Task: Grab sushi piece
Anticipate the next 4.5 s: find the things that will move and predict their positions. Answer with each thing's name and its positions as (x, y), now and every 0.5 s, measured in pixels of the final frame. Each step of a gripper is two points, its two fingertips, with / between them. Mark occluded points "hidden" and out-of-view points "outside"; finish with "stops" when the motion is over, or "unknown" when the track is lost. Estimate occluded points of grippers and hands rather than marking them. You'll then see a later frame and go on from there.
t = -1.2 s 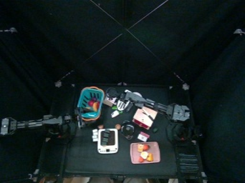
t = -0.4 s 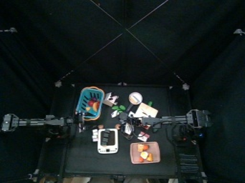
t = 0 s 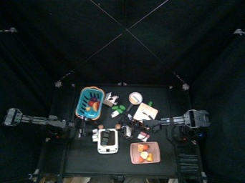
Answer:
robot's left gripper: (97, 124)/(96, 134) (96, 125)/(95, 134) (102, 122)/(101, 131) (107, 124)/(106, 132) (108, 124)/(106, 133) (108, 124)/(107, 132) stops
robot's right gripper: (116, 131)/(117, 123) (112, 132)/(112, 125) (116, 129)/(117, 121) (118, 128)/(119, 121) (118, 128)/(119, 121) (118, 128)/(119, 121) (117, 125)/(118, 117) stops

